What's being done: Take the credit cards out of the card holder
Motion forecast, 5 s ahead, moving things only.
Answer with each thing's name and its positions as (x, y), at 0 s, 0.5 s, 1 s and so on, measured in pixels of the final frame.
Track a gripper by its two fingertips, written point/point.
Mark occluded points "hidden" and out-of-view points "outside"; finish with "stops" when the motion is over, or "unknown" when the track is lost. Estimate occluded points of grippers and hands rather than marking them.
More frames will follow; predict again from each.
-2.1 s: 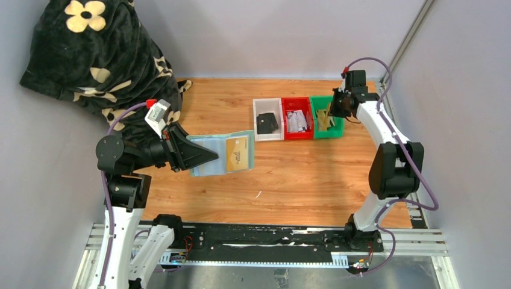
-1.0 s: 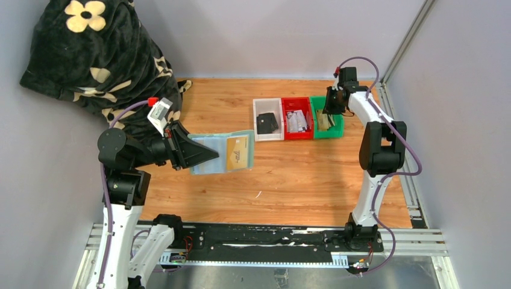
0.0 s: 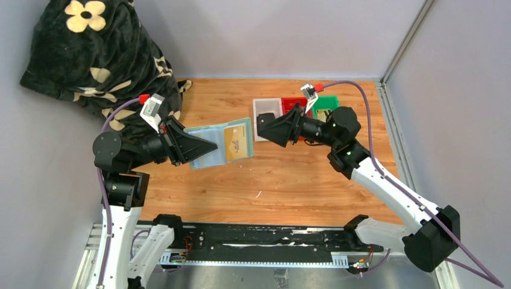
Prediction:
light blue-green card holder: (220, 144) (219, 144) (219, 144) (223, 150) (227, 166) (215, 181) (208, 180) (208, 173) (210, 167) stops
orange-gold credit card: (236, 143) (235, 142) (234, 143) (236, 148) (236, 163) (224, 177) (217, 175) (216, 167) (216, 160) stops
robot's left gripper: (217, 143)/(217, 144) (217, 143)/(217, 144) (216, 144)/(216, 145) (210, 145)/(218, 164) (208, 151)/(217, 175) (215, 161)/(219, 179) (218, 175)/(218, 175) (216, 165)/(216, 165) (217, 158)/(217, 158) stops
robot's right gripper: (259, 132)/(263, 125) (248, 150)/(244, 139) (240, 150)/(240, 149) (245, 150)/(245, 150) (247, 168)/(247, 168) (231, 178)/(231, 178) (224, 180)/(223, 175) (224, 182)/(222, 170) (220, 166)/(216, 158) (220, 162)/(218, 158) (224, 165)/(222, 162)

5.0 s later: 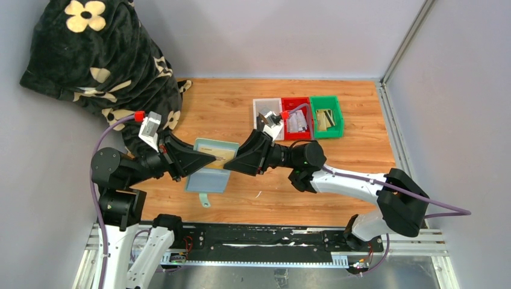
light blue-green card holder: (212, 165) (212, 164) (232, 174) (230, 173) (230, 174) (231, 176) (233, 177) (233, 179) (232, 178) (232, 169) (231, 160)
orange-gold credit card: (215, 157) (211, 156) (225, 169) (223, 169) (221, 171) (221, 173) (220, 176) (220, 179) (220, 178) (220, 169) (221, 160)
robot's left gripper: (215, 156)/(215, 156) (213, 153)/(218, 168) (218, 162)/(220, 170) (220, 168)/(220, 169) (220, 166)/(220, 166) (217, 160)/(219, 167) (220, 168)/(221, 174) (221, 172)/(221, 176) (221, 176)/(221, 177) (221, 166)/(221, 166) (220, 156)/(220, 156)
robot's right gripper: (224, 165)/(222, 162) (221, 158)/(221, 158) (235, 170)/(235, 170) (228, 167)/(228, 167) (232, 179)/(231, 174) (228, 169)/(228, 169) (233, 177)/(233, 177) (232, 180)/(232, 180) (232, 181)/(232, 180) (248, 151)/(250, 142) (237, 158)/(237, 151)

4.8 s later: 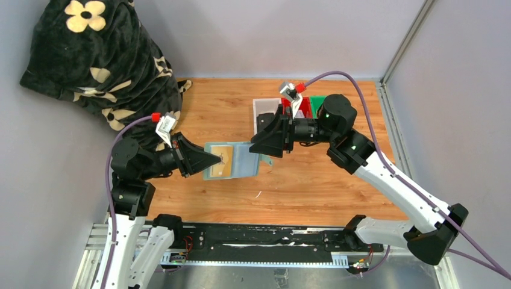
light blue-green card holder: (232, 160) (231, 159) (227, 155) (224, 153) (225, 154) (225, 152) (224, 148) (228, 157) (228, 158) (229, 163) (229, 168)
orange-gold credit card: (221, 160) (221, 159) (218, 157) (216, 155) (216, 156) (216, 154) (214, 150) (218, 159) (219, 160) (219, 163) (219, 169)
robot's left gripper: (220, 158)/(220, 158) (220, 156)/(220, 156) (220, 155)/(220, 155) (216, 151)/(216, 151) (217, 155)/(217, 155) (216, 152)/(217, 152) (215, 147)/(215, 147) (218, 155)/(218, 155) (218, 156)/(218, 156) (219, 159)/(219, 160) (219, 165)/(219, 165)
robot's right gripper: (249, 149)/(250, 142) (234, 160)/(234, 155) (229, 163)/(230, 158) (223, 153)/(223, 153) (227, 158)/(227, 158) (224, 156)/(224, 154) (222, 150)/(222, 150) (228, 160)/(228, 160) (231, 162)/(231, 161) (237, 153)/(238, 140) (239, 167)/(239, 148)

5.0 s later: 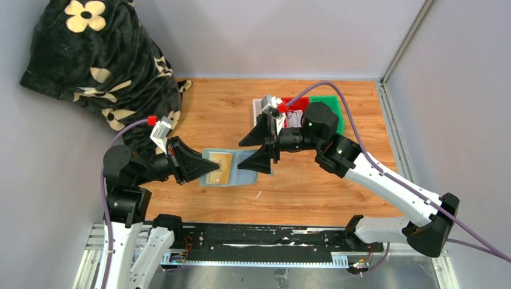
light blue-green card holder: (229, 168) (228, 172) (230, 176) (229, 174) (228, 174) (227, 170) (227, 163) (227, 157) stops
orange-gold credit card: (220, 168) (218, 173) (220, 178) (220, 176) (220, 176) (220, 172) (220, 165) (220, 158) stops
robot's left gripper: (219, 164)/(219, 165) (218, 167)/(218, 168) (219, 169)/(219, 175) (218, 176)/(218, 180) (219, 176)/(219, 178) (219, 176)/(219, 176) (220, 162)/(220, 162) stops
robot's right gripper: (238, 165)/(238, 145) (239, 166)/(239, 166) (241, 167)/(241, 167) (240, 164)/(240, 164) (238, 168)/(238, 168) (244, 155)/(241, 148) (248, 161)/(246, 149) (233, 177)/(232, 164) (232, 174)/(231, 165) (228, 172)/(227, 167) (223, 165)/(223, 165)

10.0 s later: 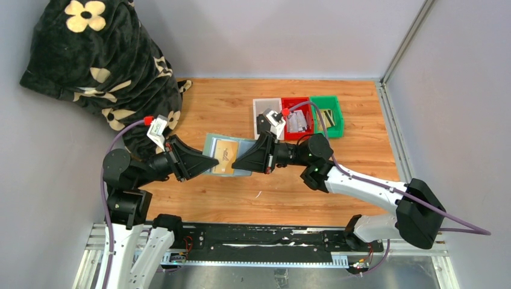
orange-gold credit card: (225, 156) (227, 157) (227, 156) (226, 156) (226, 156) (227, 156) (230, 157) (232, 156) (232, 156) (248, 155) (292, 124)
robot's right gripper: (232, 165)/(232, 165) (235, 166)/(235, 166) (237, 165)/(236, 164) (232, 160)/(232, 160) (234, 160)/(234, 160) (235, 161)/(235, 161) (237, 163)/(237, 163) (239, 163)/(239, 163) (235, 159)/(235, 158) (250, 158)/(250, 158) (295, 123)/(295, 123)

